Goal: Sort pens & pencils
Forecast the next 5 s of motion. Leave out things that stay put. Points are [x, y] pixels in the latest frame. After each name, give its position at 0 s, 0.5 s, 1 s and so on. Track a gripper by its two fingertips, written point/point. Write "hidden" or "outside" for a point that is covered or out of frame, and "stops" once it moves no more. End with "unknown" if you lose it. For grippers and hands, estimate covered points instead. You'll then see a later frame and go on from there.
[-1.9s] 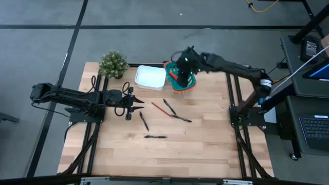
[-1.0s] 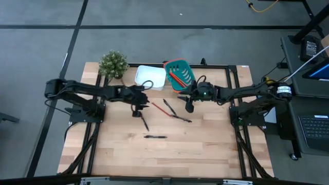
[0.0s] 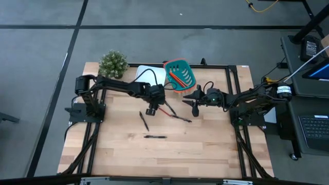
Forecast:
red pencil: [161, 109] [161, 109] [161, 109] [161, 109] [161, 110] [161, 110] [160, 109] [160, 106] [163, 100] [166, 95] [169, 94]
robot's left gripper: [160, 103]/[159, 106] [160, 105]/[158, 109] [159, 106]/[158, 109] [158, 108]/[156, 110] [157, 108]/[156, 111] [156, 109]/[156, 110] [155, 108]/[155, 109] [156, 106]/[156, 106] [159, 99]/[159, 100] [163, 93]/[163, 93] [167, 92]/[167, 93]

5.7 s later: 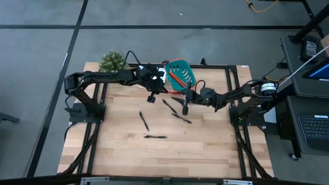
red pencil: [173, 93] [173, 93] [173, 93] [173, 94] [173, 94] [173, 93] [173, 93] [173, 93] [174, 90] [176, 87] [181, 83]
robot's left gripper: [168, 92]/[167, 93] [168, 92]/[167, 93] [168, 93]/[167, 94] [168, 93]/[168, 94] [168, 93]/[168, 94] [168, 93]/[167, 94] [167, 94]/[167, 94] [167, 94]/[167, 94] [167, 93]/[167, 94] [165, 90]/[165, 92] [159, 93]/[159, 95]
robot's right gripper: [171, 98]/[172, 94] [171, 97]/[171, 93] [171, 95]/[171, 94] [171, 94]/[171, 94] [171, 98]/[171, 94] [170, 97]/[170, 93] [166, 96]/[167, 92] [167, 95]/[167, 91] [167, 92]/[167, 91] [169, 89]/[169, 88] [175, 84]/[176, 83]

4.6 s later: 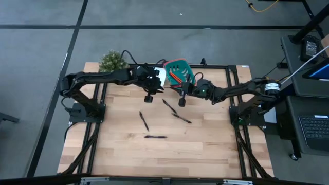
red pencil: [176, 86] [182, 83] [186, 77] [180, 73] [178, 74] [178, 77] [179, 80] stops
robot's left gripper: [164, 90]/[163, 92] [158, 94]/[158, 95] [153, 93]/[153, 93] [152, 94]/[152, 94] [152, 94]/[152, 95] [152, 95]/[152, 95] [152, 94]/[152, 95] [152, 90]/[152, 91] [143, 91]/[143, 91] [135, 95]/[135, 95] [136, 99]/[136, 100]
robot's right gripper: [170, 87]/[170, 87] [177, 83]/[177, 82] [182, 77]/[182, 76] [181, 76]/[181, 75] [183, 78]/[183, 77] [182, 82]/[183, 81] [179, 80]/[180, 78] [178, 76]/[179, 73] [173, 81]/[173, 78] [176, 92]/[176, 89] [178, 111]/[178, 108]

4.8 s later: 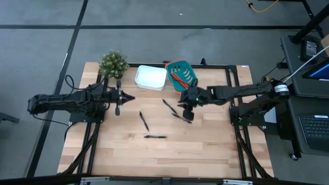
black pen: [181, 118] [181, 118] [181, 118] [181, 118] [181, 118] [182, 118] [182, 117] [179, 113] [174, 108] [170, 104] [167, 103]
robot's right gripper: [178, 105]/[178, 102] [180, 117]/[181, 115] [181, 121]/[182, 117] [183, 122]/[184, 116] [182, 123]/[184, 117] [183, 120]/[184, 116] [184, 119]/[184, 118] [182, 118]/[183, 117] [176, 110]/[176, 109] [166, 103]/[166, 103] [163, 104]/[163, 103]

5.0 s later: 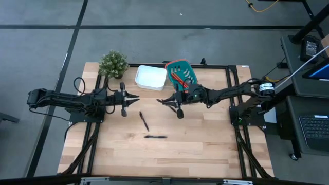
black pen: [167, 103] [156, 103] [152, 102] [152, 102] [152, 102] [151, 101] [146, 92] [144, 80] [146, 76] [148, 77] [151, 80]
robot's left gripper: [140, 97]/[140, 99] [140, 97]/[140, 100] [142, 98]/[142, 101] [148, 97]/[148, 101] [151, 97]/[151, 101] [151, 98]/[151, 99] [150, 91]/[150, 92] [149, 80]/[149, 81] [151, 76]/[152, 77] [150, 79]/[150, 80] [149, 81]/[149, 81]
robot's right gripper: [163, 104]/[163, 103] [152, 103]/[152, 102] [148, 101]/[148, 100] [148, 101]/[148, 100] [148, 101]/[148, 101] [149, 102]/[148, 100] [151, 99]/[150, 92] [158, 93]/[158, 87] [160, 93]/[160, 88] [163, 95]/[162, 89] [163, 92]/[163, 87]

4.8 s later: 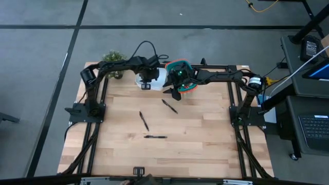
robot's left gripper: [150, 80]/[150, 81] [151, 79]/[151, 81] [152, 77]/[153, 81] [154, 83]/[154, 86] [146, 94]/[145, 98] [145, 101]/[145, 105] [145, 104]/[145, 108] stops
robot's right gripper: [163, 93]/[163, 87] [164, 92]/[163, 87] [165, 91]/[164, 86] [167, 93]/[166, 87] [172, 99]/[172, 92] [173, 108]/[173, 101] [175, 116]/[174, 109] [174, 110]/[175, 104] [173, 108]/[175, 102] [169, 110]/[171, 104] [170, 110]/[171, 105]

